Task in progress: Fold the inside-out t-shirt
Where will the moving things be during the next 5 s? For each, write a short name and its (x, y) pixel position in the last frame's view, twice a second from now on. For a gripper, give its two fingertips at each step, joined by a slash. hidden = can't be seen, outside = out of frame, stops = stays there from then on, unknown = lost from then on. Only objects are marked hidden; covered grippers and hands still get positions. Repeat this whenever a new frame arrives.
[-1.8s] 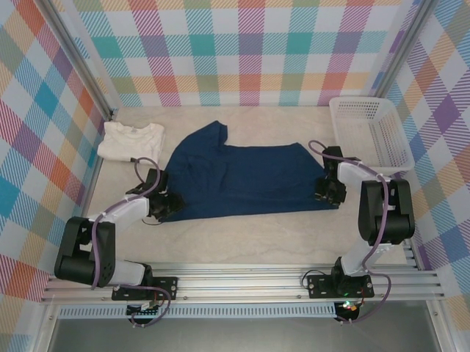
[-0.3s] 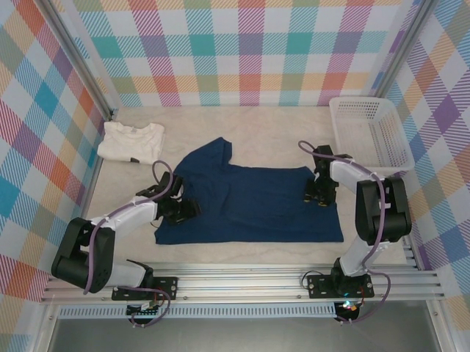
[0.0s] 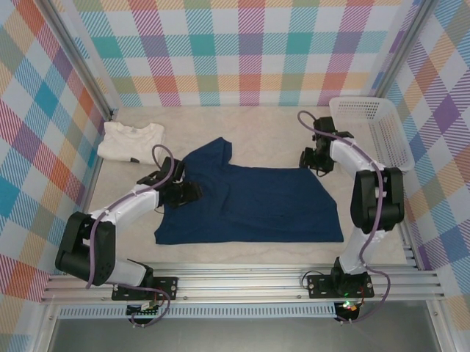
robot's left gripper: (185, 200)/(198, 195) (186, 200)/(199, 196) (186, 201)/(199, 197) (186, 201)/(199, 197) (186, 200)/(199, 196) (186, 200)/(199, 196) (185, 200)/(198, 195) (182, 187)/(196, 183) (190, 151)/(205, 147) (207, 138)/(219, 138) (212, 138)/(221, 137)
robot's right gripper: (305, 166)/(318, 168) (307, 174)/(310, 175) (284, 192)/(291, 190) (295, 180)/(307, 179) (299, 181)/(304, 182) (302, 176)/(310, 178) (303, 178)/(306, 178) (312, 171)/(313, 172) (320, 158)/(321, 158) stops

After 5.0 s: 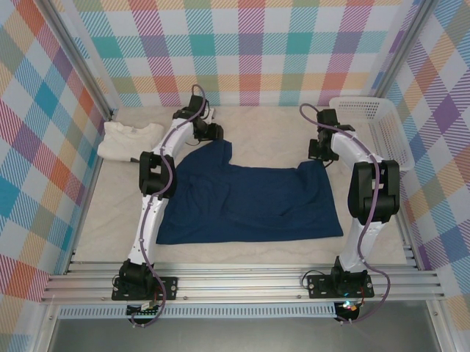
navy blue t-shirt: (243, 199) (243, 199) (243, 199) (243, 200) (244, 203) (245, 210) (246, 212) stops
robot's left gripper: (212, 138)/(221, 137) (214, 141)/(221, 140) (218, 142)/(218, 142) (210, 133)/(210, 133) (196, 157)/(196, 157) (190, 183)/(190, 183) (185, 202)/(185, 202) (181, 210)/(186, 209) (191, 197)/(201, 194) (198, 220)/(209, 218) (188, 207)/(201, 204)
robot's right gripper: (319, 156)/(320, 156) (319, 157)/(319, 157) (319, 156)/(320, 156) (326, 151)/(326, 151) (330, 175)/(331, 175) (333, 181)/(334, 181) (334, 188)/(336, 189) (324, 191)/(334, 193) (291, 194)/(299, 195) (290, 207)/(299, 209) (290, 207)/(299, 208)

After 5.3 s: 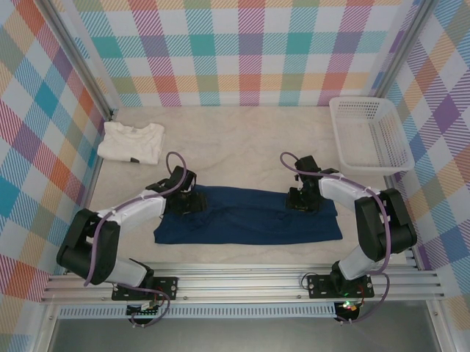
robot's left gripper: (189, 207)/(202, 205) (211, 218)/(215, 217) (195, 213)/(206, 210) (195, 214)/(211, 213) (184, 224)/(190, 224) (175, 228)/(179, 227) (176, 232)/(185, 229) (183, 231)/(184, 231) (184, 231)/(184, 231) (181, 232)/(181, 232) (174, 235)/(180, 233)
robot's right gripper: (289, 206)/(298, 208) (289, 206)/(298, 207) (266, 201)/(277, 199) (238, 216)/(248, 212) (239, 213)/(249, 209) (239, 215)/(248, 211) (222, 222)/(230, 219) (208, 234)/(216, 231) (211, 230)/(212, 230) (213, 227)/(216, 227) (215, 227)/(222, 225)

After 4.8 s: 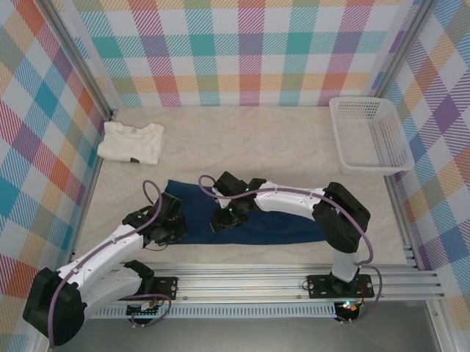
navy blue t-shirt: (245, 215) (245, 215) (245, 215) (245, 209) (245, 203) (245, 201) (245, 201) (246, 201) (247, 201) (233, 200) (208, 196)
robot's left gripper: (180, 232)/(181, 232) (169, 226)/(183, 221) (196, 212)/(210, 209) (195, 216)/(210, 214) (200, 207)/(217, 204) (165, 198)/(187, 189) (169, 207)/(192, 201) (175, 206)/(191, 203) (191, 205)/(195, 204) (176, 203)/(177, 203) (141, 177)/(142, 177)
robot's right gripper: (215, 229)/(221, 227) (220, 218)/(229, 215) (284, 192)/(297, 194) (304, 191)/(316, 194) (296, 166)/(308, 169) (244, 178)/(258, 176) (237, 185)/(250, 182) (238, 186)/(251, 184) (239, 186)/(252, 184) (246, 188)/(261, 185) (265, 180)/(281, 179)

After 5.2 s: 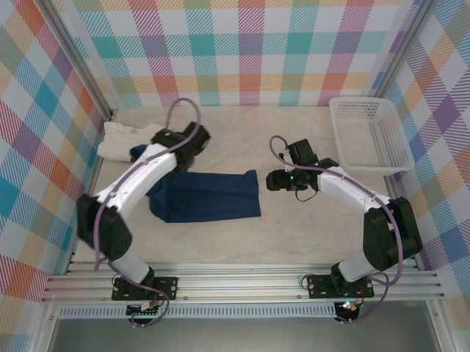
navy blue t-shirt: (197, 193) (209, 194) (220, 196) stops
robot's left gripper: (160, 164)/(161, 164) (218, 173)/(218, 174) (232, 182)/(237, 185) (217, 179)/(234, 180) (190, 198)/(203, 194) (191, 199)/(203, 194) (192, 198)/(204, 194) (192, 198)/(204, 194) (192, 199)/(204, 195) (192, 198)/(204, 194) (194, 177)/(207, 172)
robot's right gripper: (270, 184)/(286, 184) (273, 193)/(289, 193) (279, 194)/(295, 195) (271, 201)/(286, 201) (221, 208)/(240, 196) (239, 203)/(256, 194) (246, 204)/(268, 197) (260, 202)/(280, 197) (239, 172)/(259, 167) (264, 172)/(282, 171) (236, 200)/(249, 200)

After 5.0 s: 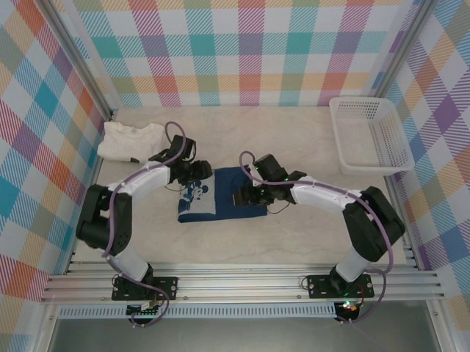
navy blue t-shirt: (222, 194) (228, 195) (234, 196) (234, 196) (234, 196) (234, 196) (234, 196) (234, 144) (239, 137) (246, 178) (248, 171)
robot's left gripper: (194, 177)/(207, 173) (192, 188)/(205, 185) (211, 201)/(225, 199) (215, 168)/(229, 166) (211, 160)/(226, 158) (221, 164)/(231, 162) (227, 164)/(227, 164) (219, 137)/(220, 137) (214, 113)/(214, 113) (225, 181)/(225, 181) (226, 160)/(228, 160)
robot's right gripper: (237, 200)/(249, 200) (250, 186)/(260, 187) (251, 162)/(266, 159) (263, 169)/(279, 170) (259, 166)/(275, 169) (253, 168)/(264, 170) (252, 168)/(256, 169) (248, 125)/(249, 125) (255, 117)/(256, 117) (261, 174)/(262, 174) (261, 156)/(264, 156)

